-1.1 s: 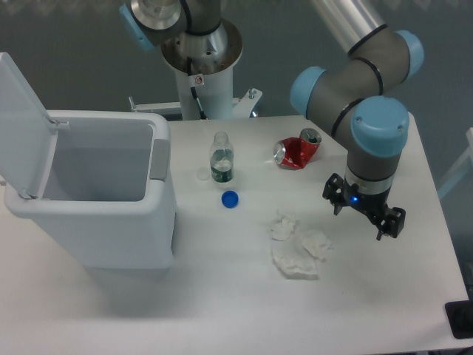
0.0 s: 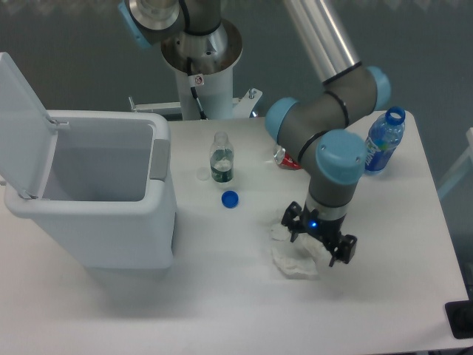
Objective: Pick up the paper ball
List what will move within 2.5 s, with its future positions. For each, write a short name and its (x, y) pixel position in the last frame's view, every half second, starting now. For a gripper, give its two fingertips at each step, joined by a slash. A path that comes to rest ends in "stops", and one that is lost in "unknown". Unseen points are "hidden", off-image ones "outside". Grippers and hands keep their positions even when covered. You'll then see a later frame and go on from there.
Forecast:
large crumpled white paper ball: (294, 264) (294, 264) (294, 264) (297, 265) (300, 266) (344, 244)
gripper: (331, 262)/(295, 240) (311, 268)/(278, 245) (307, 272)/(274, 251) (294, 266)/(287, 261) (301, 265)/(297, 263) (340, 246)/(339, 245)

